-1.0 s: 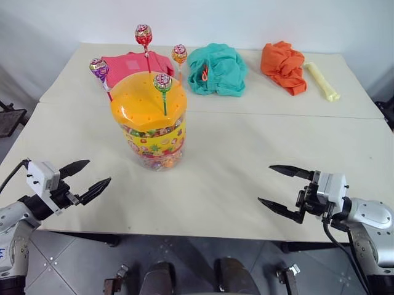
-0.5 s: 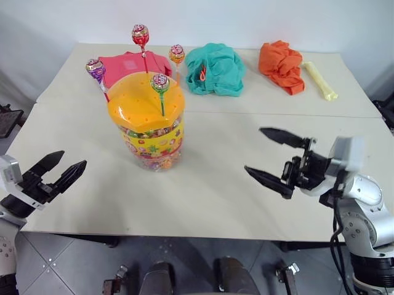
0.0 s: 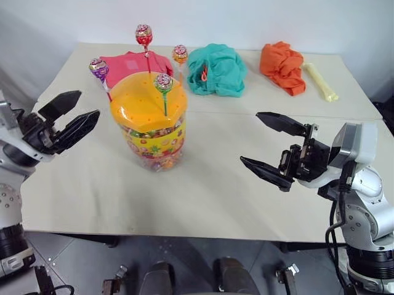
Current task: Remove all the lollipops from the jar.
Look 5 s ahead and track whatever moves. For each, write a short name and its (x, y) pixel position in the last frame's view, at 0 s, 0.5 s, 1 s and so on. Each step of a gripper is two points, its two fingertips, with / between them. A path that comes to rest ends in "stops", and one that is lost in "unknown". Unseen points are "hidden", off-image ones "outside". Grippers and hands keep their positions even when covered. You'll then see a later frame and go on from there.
purple lollipop: (102, 75) (102, 75) (90, 120) (79, 164) (78, 165) (73, 168) (73, 168) (76, 168) (74, 169) (72, 171) (70, 173)
green lollipop: (163, 89) (163, 89) (170, 89) (176, 89) (170, 90) (163, 90) (167, 78) (257, 137) (278, 153) (277, 155) hidden
orange lollipop: (180, 60) (180, 60) (183, 60) (185, 60) (181, 60) (174, 60) (172, 60) (177, 60) (173, 61) (170, 61) (164, 58)
red lollipop: (145, 43) (145, 43) (148, 43) (152, 44) (145, 44) (137, 44) (136, 44) (140, 44) (136, 45) (132, 45) (124, 44)
left gripper: (81, 92)/(100, 111) (110, 85)/(116, 93) (96, 126)/(101, 131) (83, 168)/(86, 169) (58, 162)/(71, 166) (73, 124)/(78, 141) (73, 114)/(83, 135) (95, 133)/(104, 163) (98, 136)/(108, 169) (64, 122)/(81, 143) (65, 123)/(81, 143)
right gripper: (256, 114)/(240, 157) (257, 114)/(241, 154) (254, 120)/(239, 158) (251, 127)/(238, 162) (252, 127)/(238, 162) (186, 87)/(171, 124) (164, 83)/(159, 92) (255, 139)/(253, 142) (276, 142)/(270, 151) (224, 79)/(217, 93) (167, 65)/(159, 73)

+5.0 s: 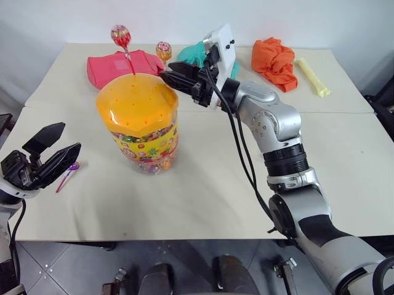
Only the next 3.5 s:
purple lollipop: (70, 173) (67, 176) hidden hidden (73, 171) (72, 171) (71, 173) (80, 167)
green lollipop: hidden hidden hidden hidden (277, 155) hidden hidden (286, 159)
orange lollipop: (164, 58) (167, 55) (203, 96) (238, 137) (267, 170) (267, 170) hidden (273, 173)
red lollipop: (124, 44) (123, 45) (126, 45) (130, 44) (131, 44) (132, 42) (154, 43) (254, 54)
left gripper: (65, 123)/(81, 143) (70, 122)/(86, 143) (77, 123)/(92, 147) (84, 125)/(97, 150) (75, 120)/(89, 143) (67, 124)/(82, 142) (78, 130)/(91, 152) (110, 141)/(118, 176)
right gripper: (167, 65)/(159, 73) (160, 65)/(158, 68) (195, 85)/(192, 93) (230, 104)/(226, 119) (243, 93)/(237, 114) (145, 57)/(135, 69) (153, 55)/(149, 60) (247, 66)/(244, 69)

